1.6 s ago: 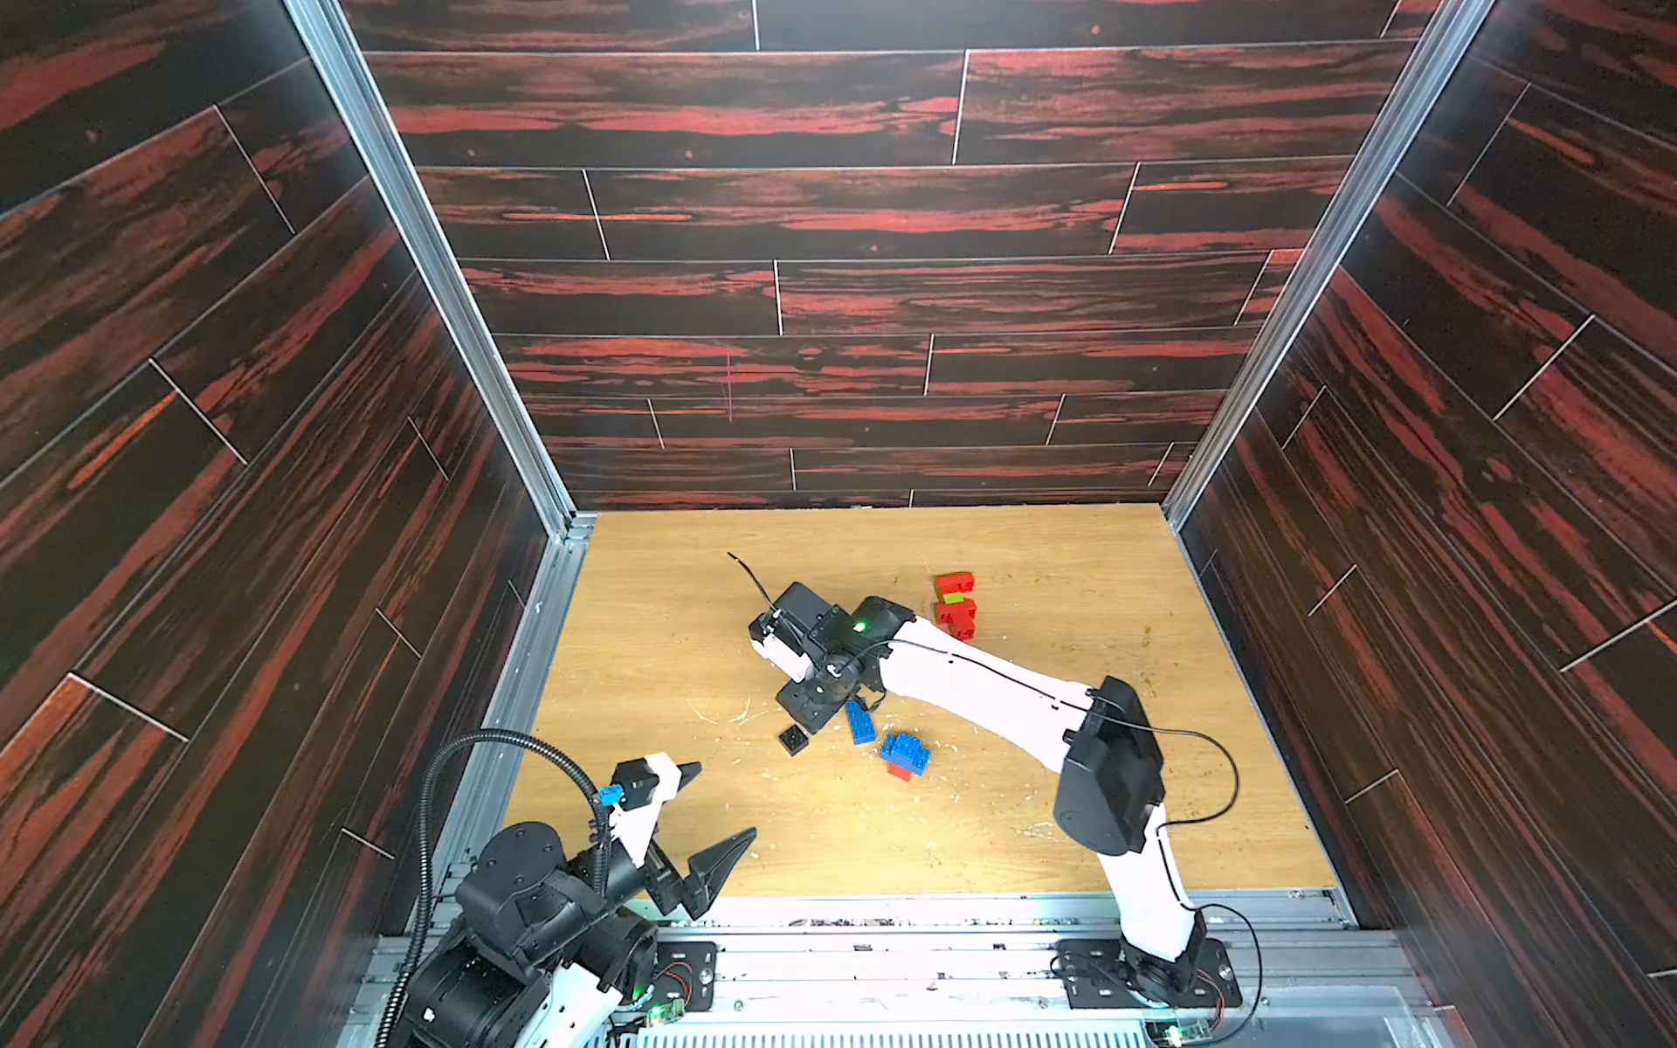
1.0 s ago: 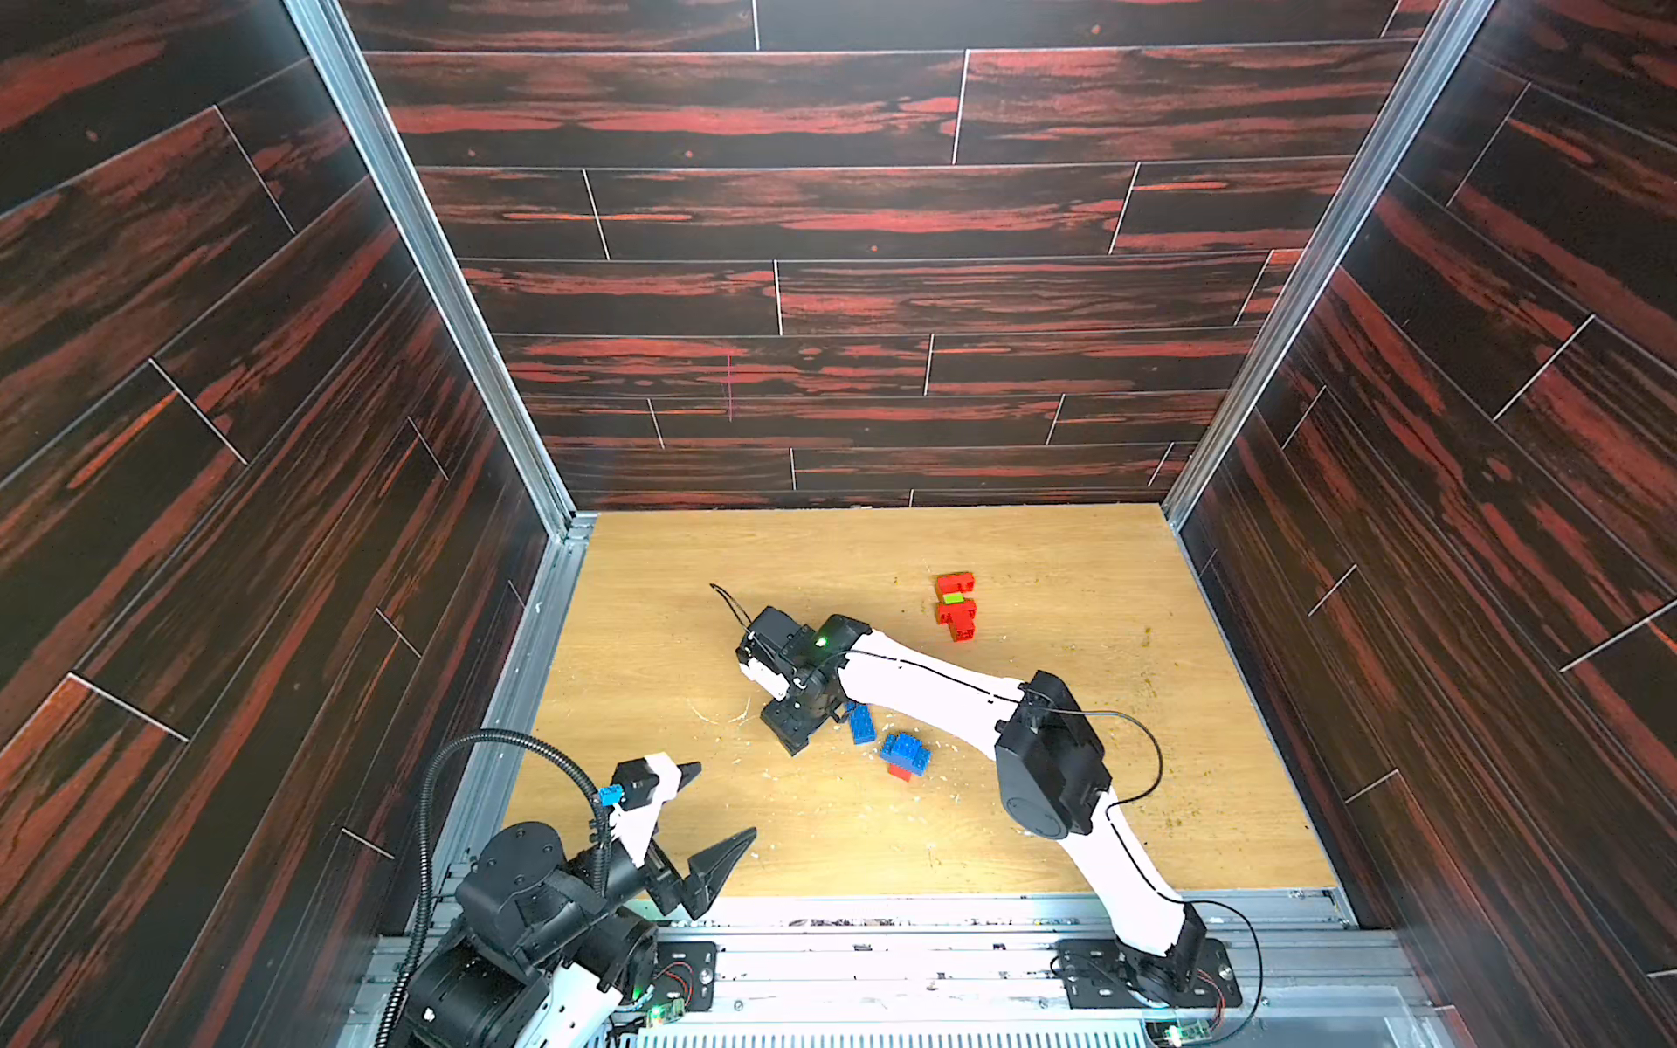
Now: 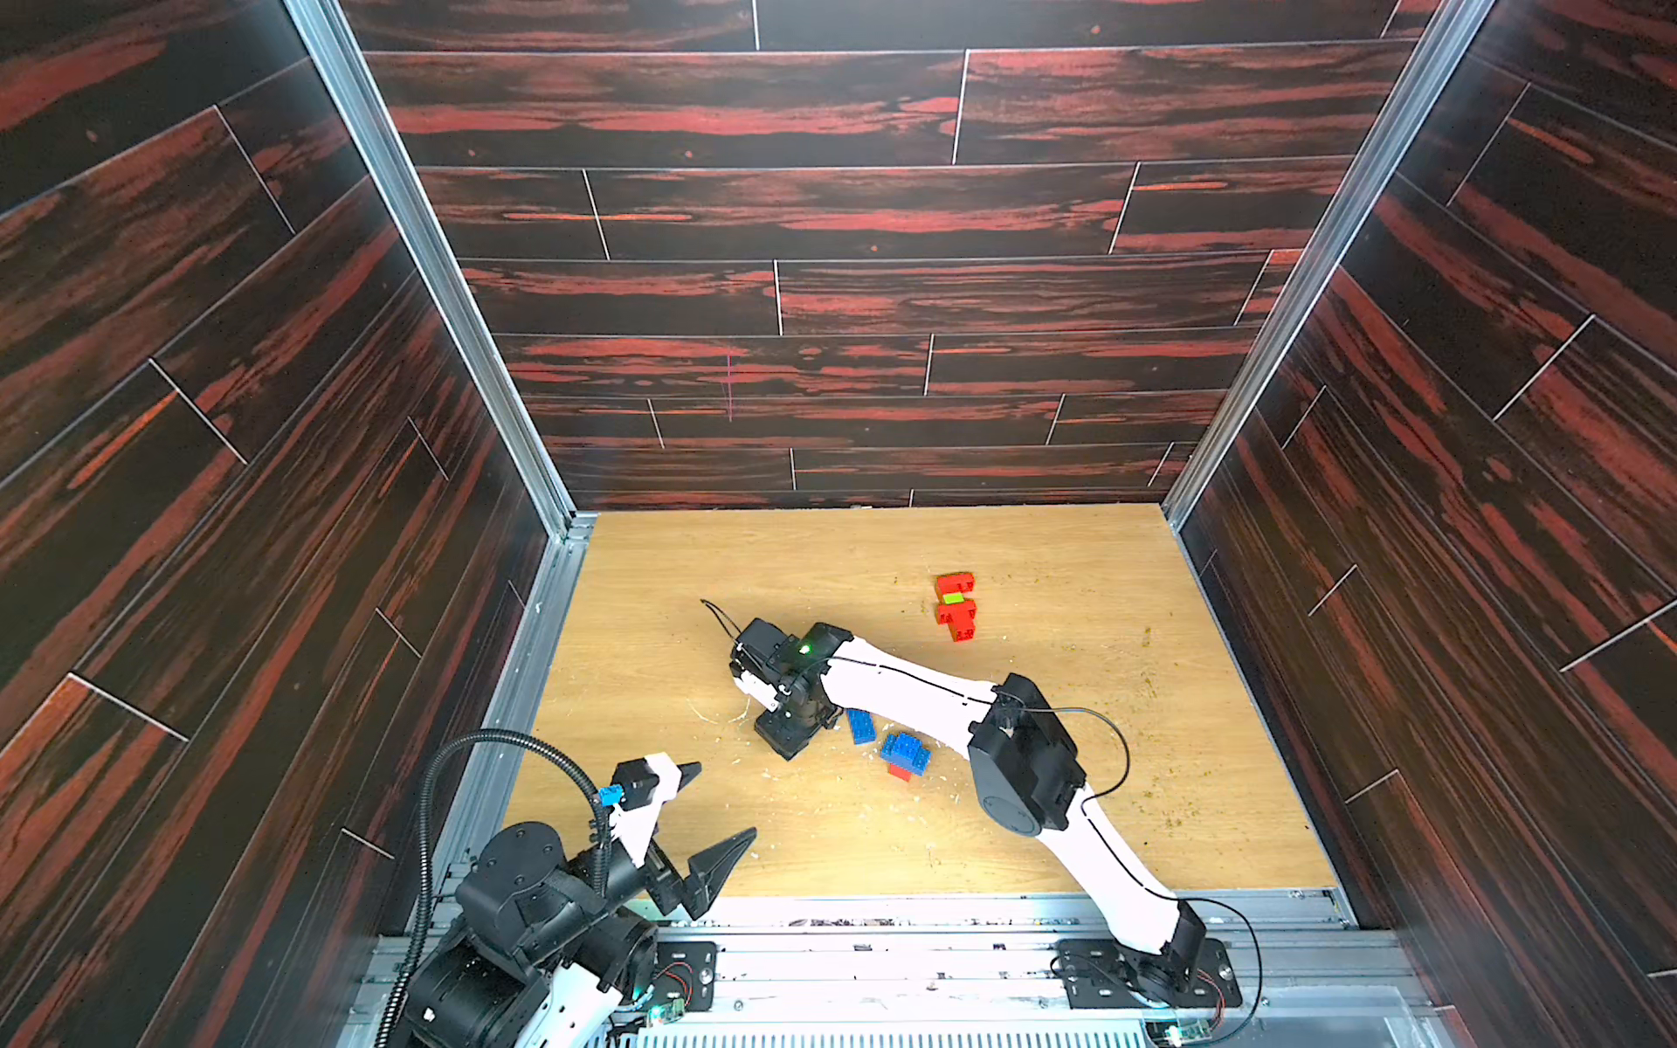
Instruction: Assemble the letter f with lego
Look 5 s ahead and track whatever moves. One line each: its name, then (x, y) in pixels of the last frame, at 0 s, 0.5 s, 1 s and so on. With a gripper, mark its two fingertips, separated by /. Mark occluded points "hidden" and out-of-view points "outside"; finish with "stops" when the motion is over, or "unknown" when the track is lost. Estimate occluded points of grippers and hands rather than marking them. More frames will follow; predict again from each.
small black lego brick: (794, 739) (794, 739) (794, 739) (794, 739) (794, 739) (803, 737) (861, 735) (914, 736) stops
robot's right gripper: (777, 748)/(802, 723) (780, 752)/(803, 729) (782, 749)/(800, 730) (782, 749)/(801, 729) (784, 752)/(802, 734) (797, 747)/(809, 733) (840, 720)/(851, 703) (898, 742)/(906, 723) stops

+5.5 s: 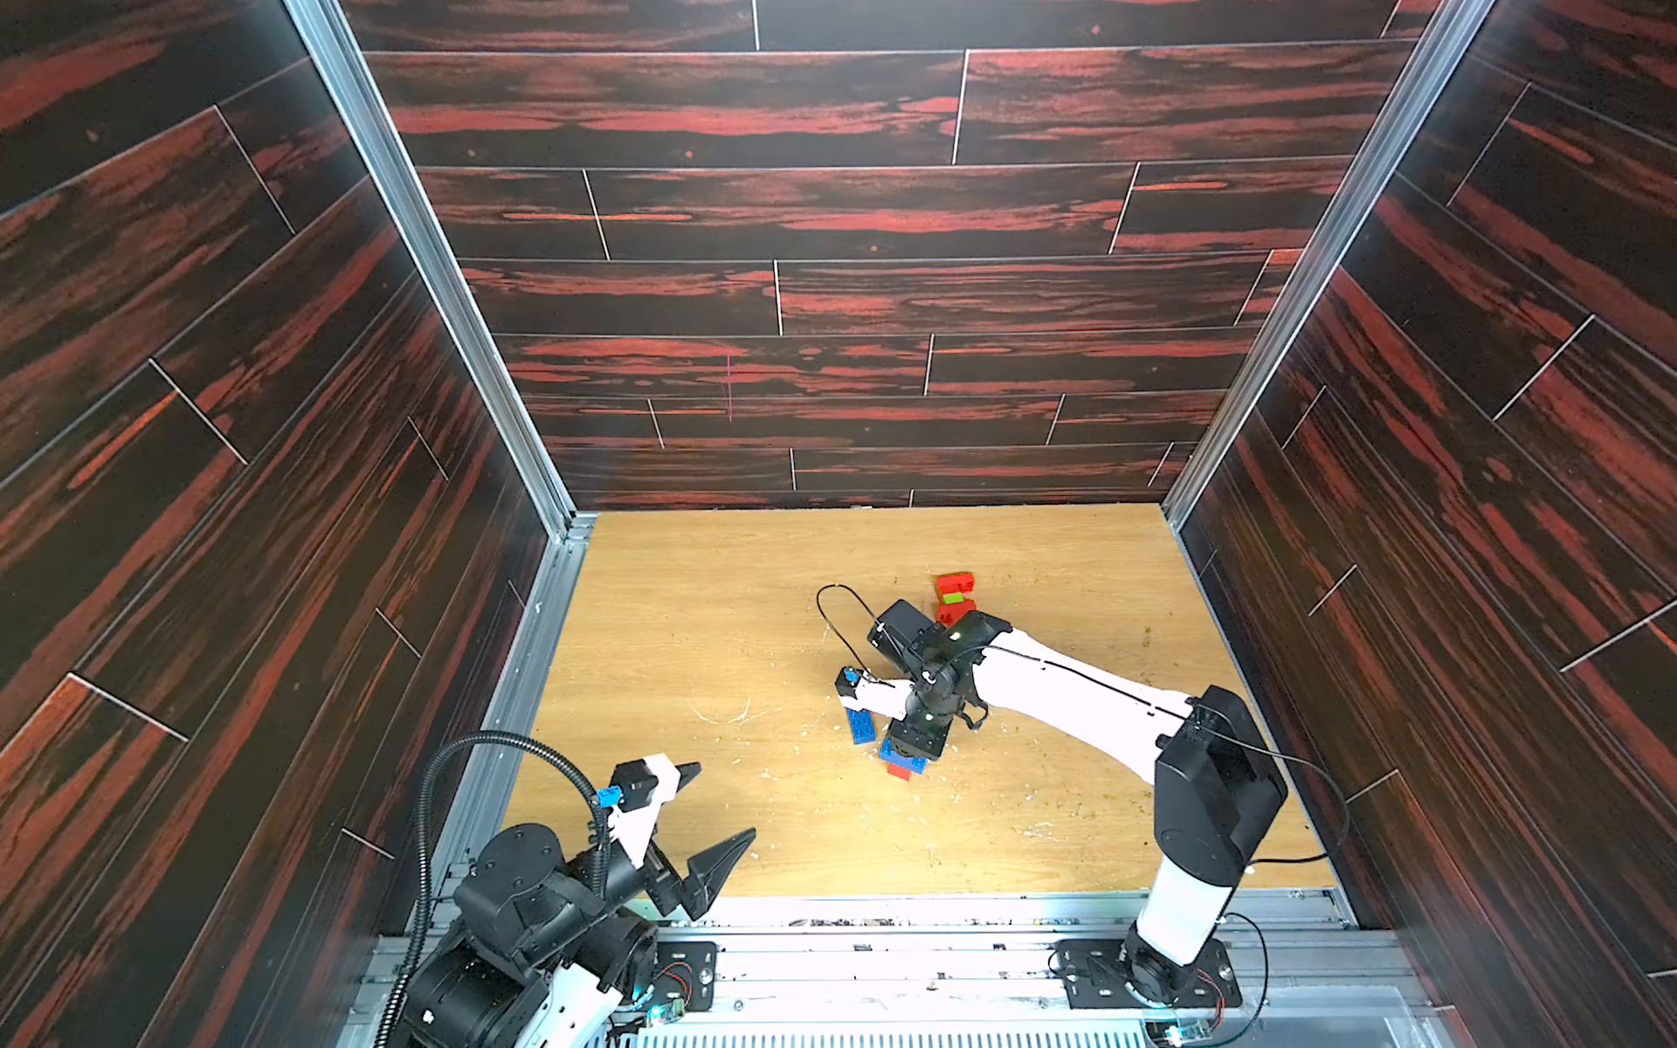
robot's right gripper: (903, 752)/(909, 734) (902, 754)/(908, 737) (903, 758)/(909, 740) (900, 755)/(905, 737) (899, 767)/(906, 740) (875, 725)/(887, 697) (842, 696)/(868, 677) (832, 702)/(862, 688) (835, 716)/(866, 703) stops

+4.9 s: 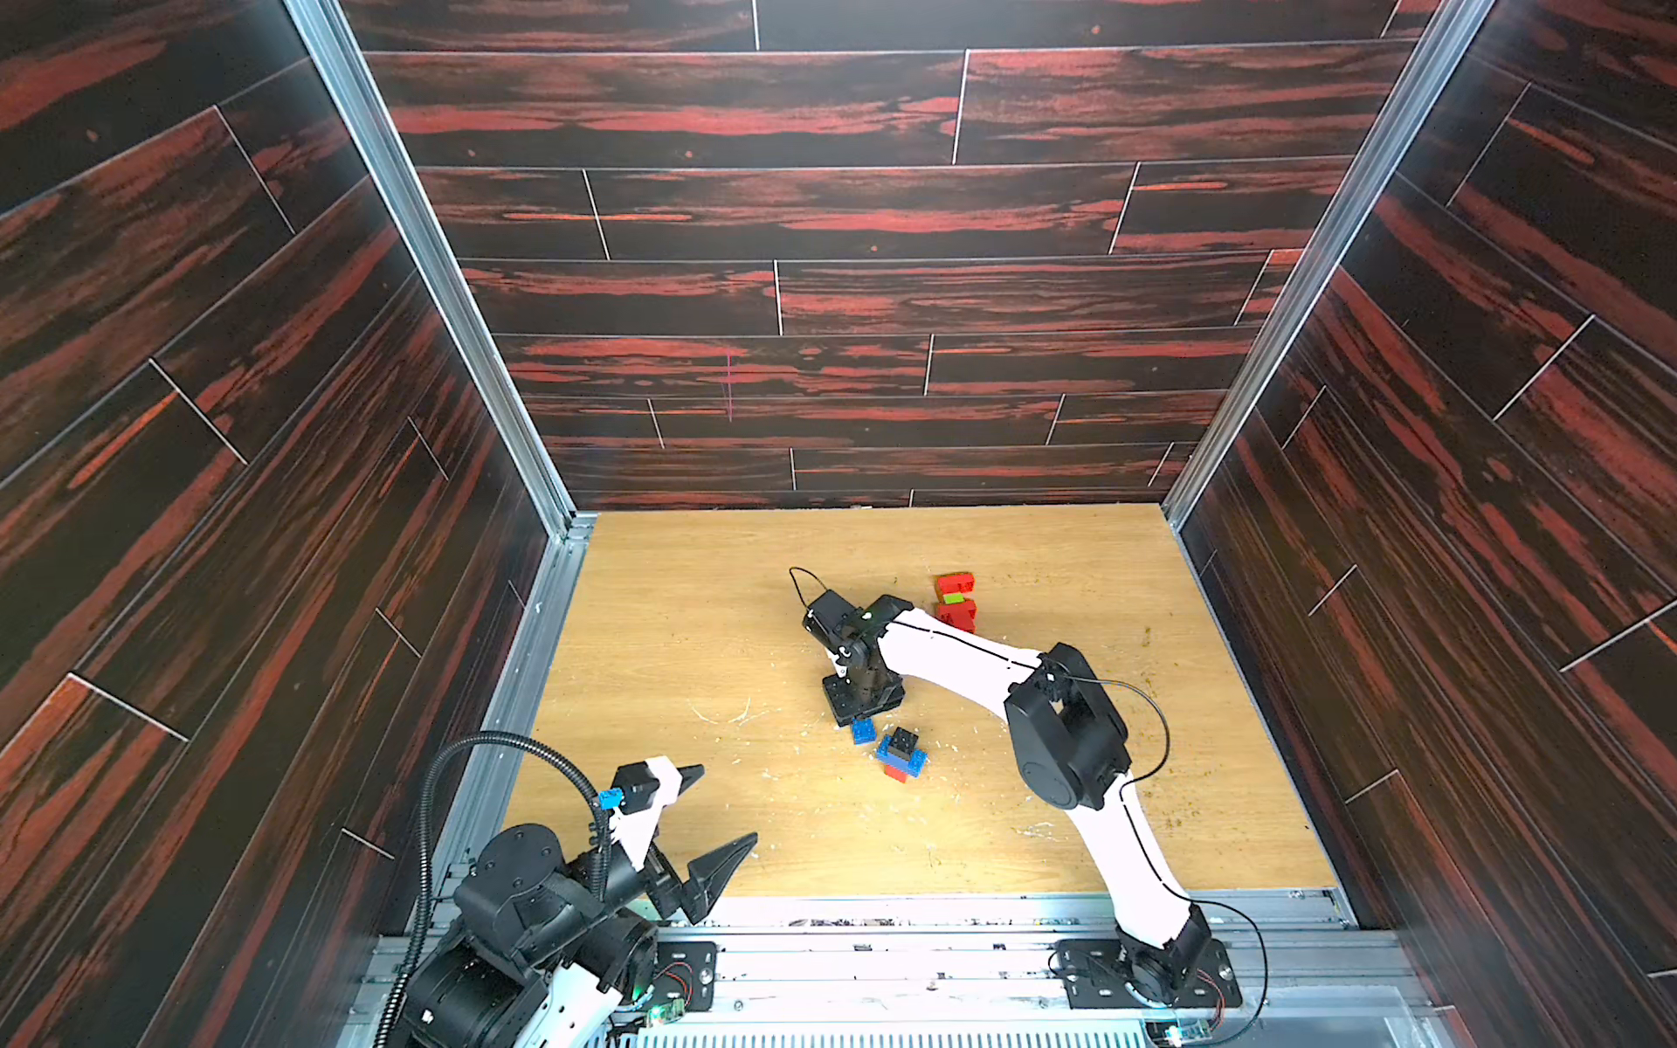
long blue lego brick: (859, 720) (859, 720) (859, 723) (865, 721) (878, 700) (912, 702) (914, 723) (917, 744) stops
robot's right gripper: (843, 719)/(872, 709) (846, 716)/(867, 707) (844, 715)/(864, 707) (849, 715)/(866, 707) (852, 688)/(869, 677) (886, 695)/(901, 680) (908, 745)/(918, 726) stops

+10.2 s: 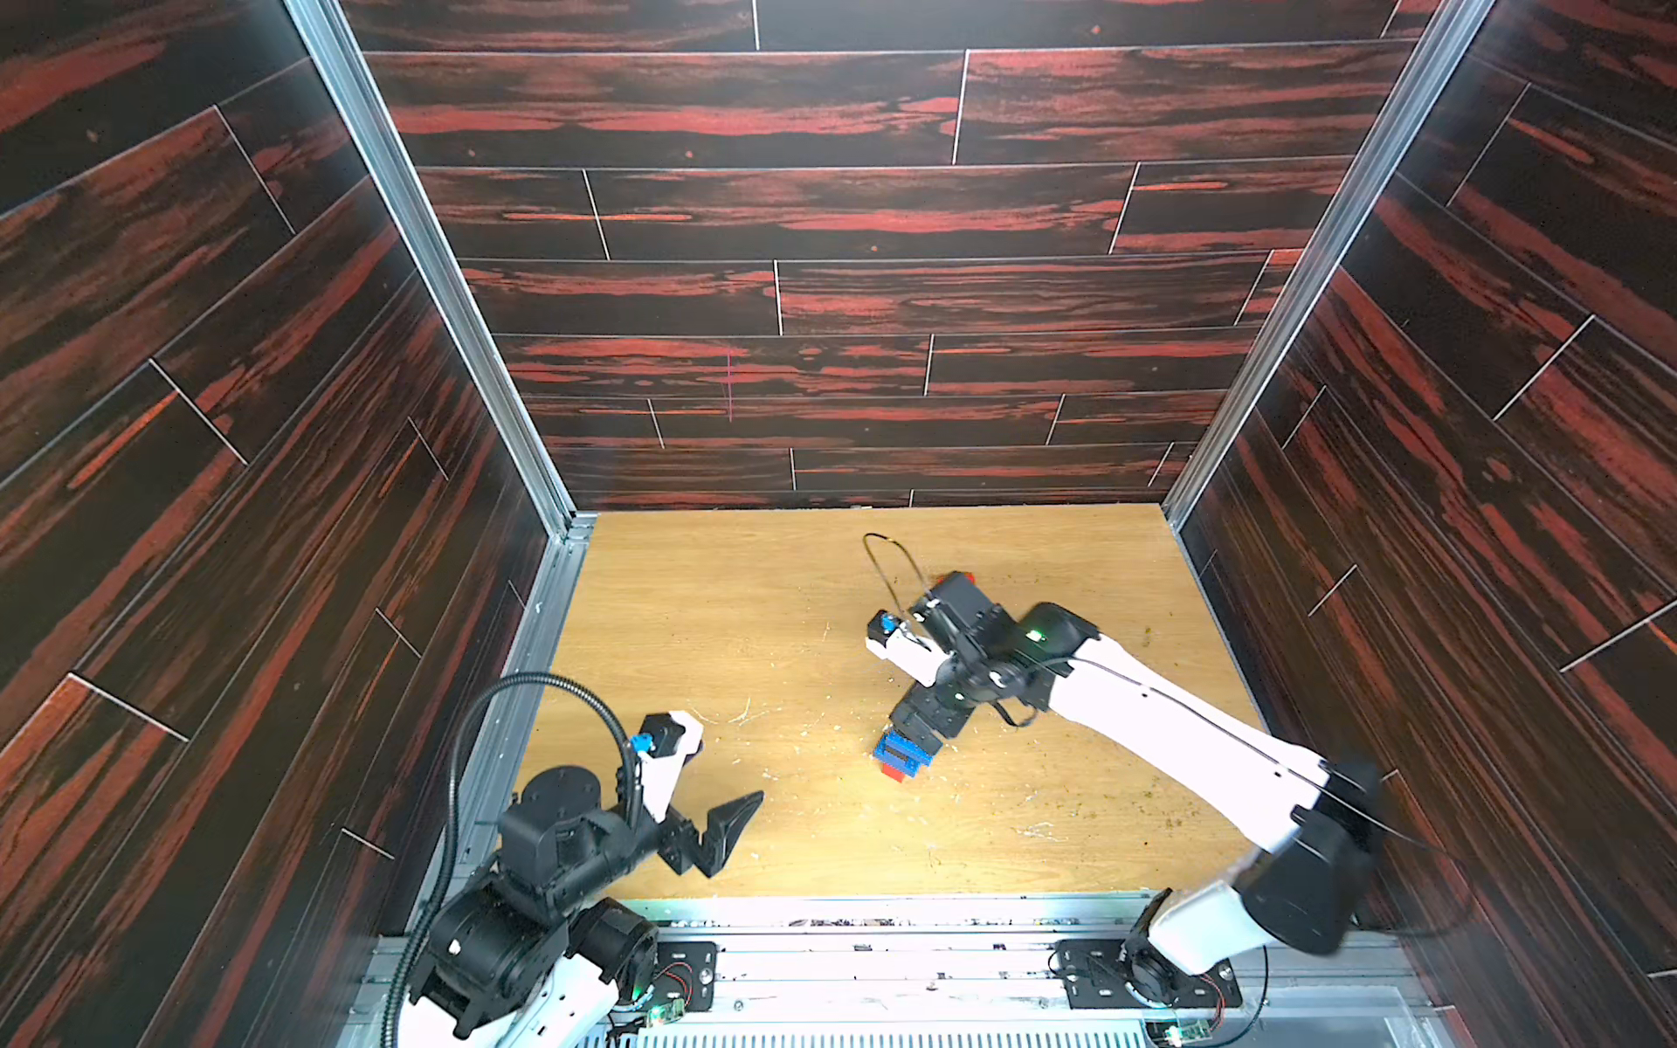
robot's left gripper: (702, 746)/(761, 795) (728, 678)/(791, 708) (787, 695)/(833, 735) (844, 720)/(866, 775) (882, 730)/(891, 787) (888, 725)/(896, 781) (896, 714)/(905, 769) stops
robot's right gripper: (898, 730)/(937, 675) (928, 749)/(974, 696) (935, 800)/(979, 751) (925, 876)/(970, 816) (923, 851)/(983, 801) (926, 849)/(988, 803) stops

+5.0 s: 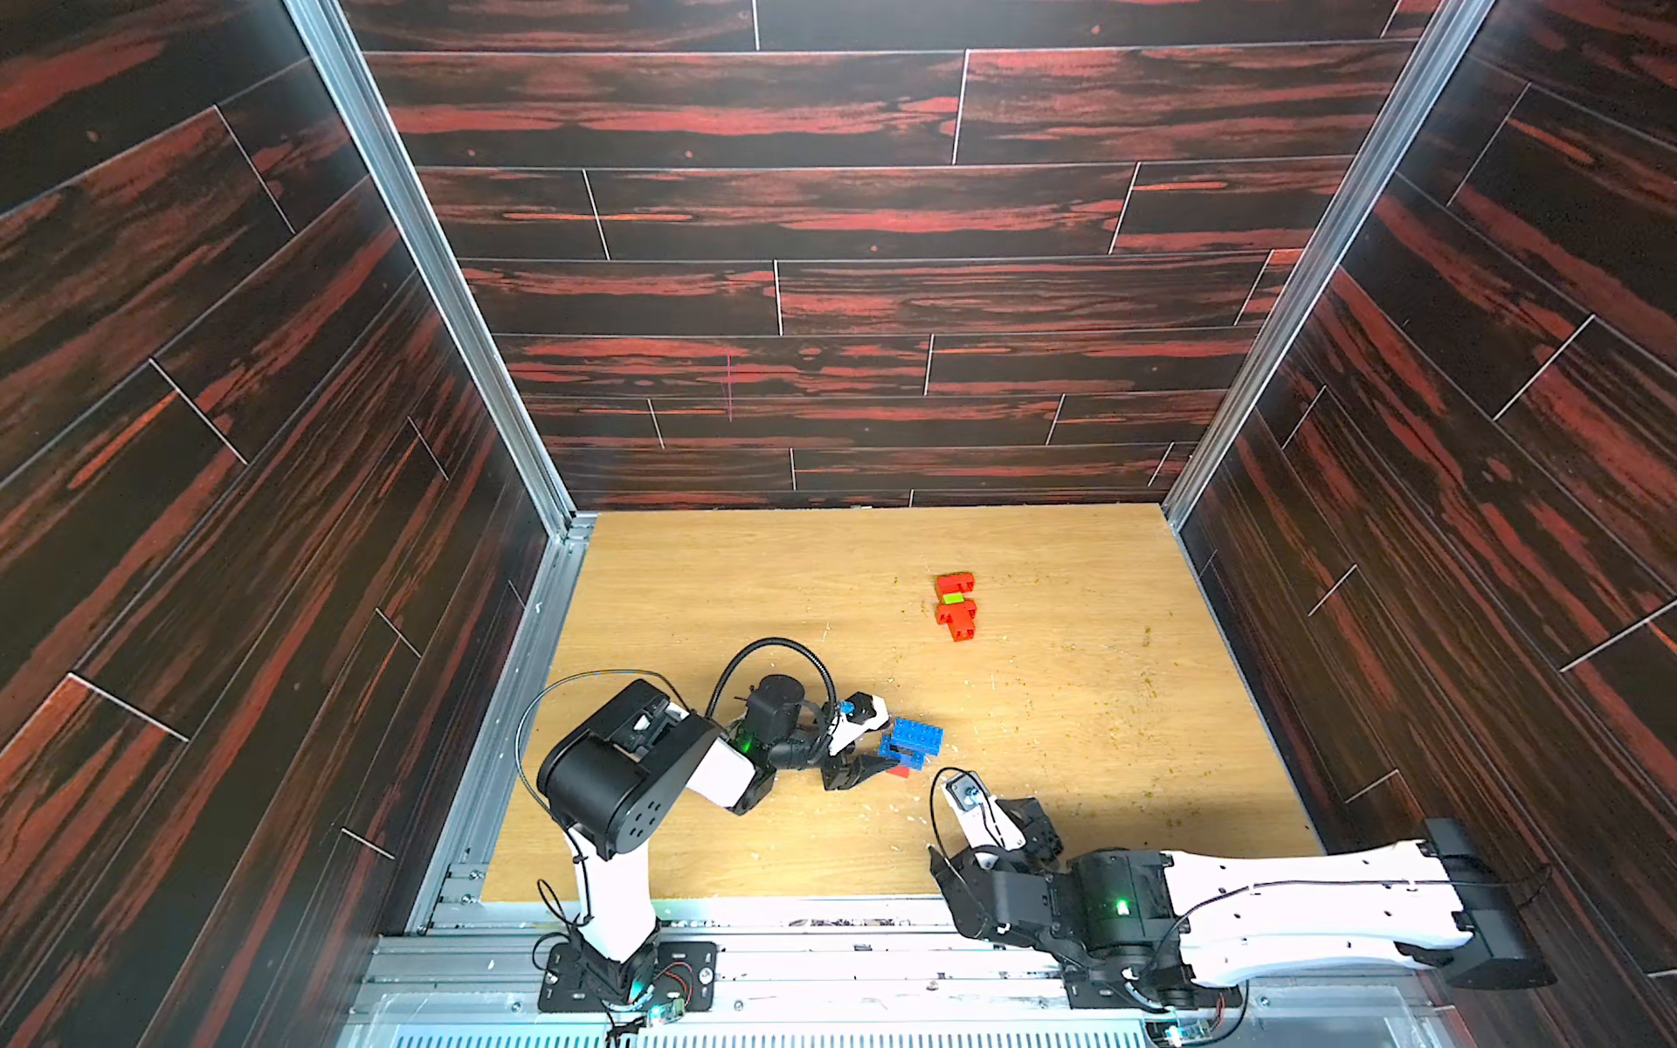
small black lego brick: (909, 744) (909, 744) (911, 742) (914, 736) (924, 714) (926, 668) (913, 633) (917, 624) (912, 621) (901, 631) (899, 639)
long blue lego brick: (917, 736) (917, 736) (919, 734) (921, 728) (930, 704) (931, 653) (917, 615) (917, 608) (909, 608) (896, 621) (894, 629)
blue and orange lego stack: (901, 757) (901, 757) (903, 759) (905, 756) (915, 737) (923, 695) (920, 662) (928, 652) (922, 650) (912, 658) (909, 665)
robot's left gripper: (889, 725)/(898, 761) (891, 732)/(898, 763) (892, 746)/(897, 771) (893, 745)/(897, 767) (906, 718)/(912, 739) (915, 675)/(922, 690) (908, 655)/(916, 657) (912, 657)/(919, 651) (908, 654)/(915, 644) (899, 664)/(906, 653) (896, 670)/(903, 658)
robot's right gripper: (933, 852)/(995, 807) (931, 851)/(993, 806) (929, 850)/(992, 806) (929, 851)/(992, 806) (929, 851)/(992, 806) (933, 850)/(996, 805) (958, 840)/(1025, 799) stops

